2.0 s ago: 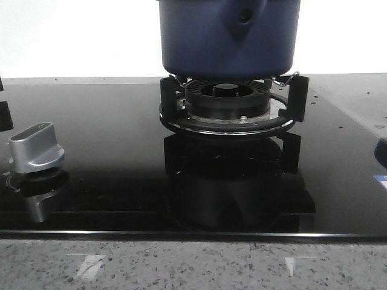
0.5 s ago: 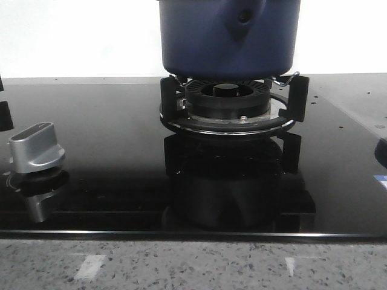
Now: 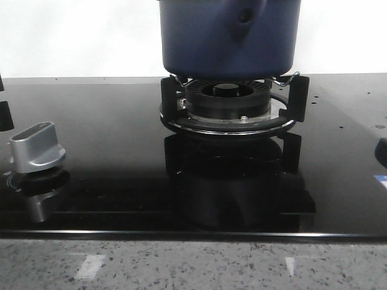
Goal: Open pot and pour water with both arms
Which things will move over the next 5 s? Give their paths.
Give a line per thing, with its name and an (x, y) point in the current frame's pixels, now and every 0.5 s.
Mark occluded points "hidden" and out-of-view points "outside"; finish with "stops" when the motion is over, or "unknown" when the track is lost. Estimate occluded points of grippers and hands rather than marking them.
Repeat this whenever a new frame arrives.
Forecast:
blue bowl: hidden hidden (385, 71) (384, 45) hidden hidden hidden hidden hidden hidden hidden

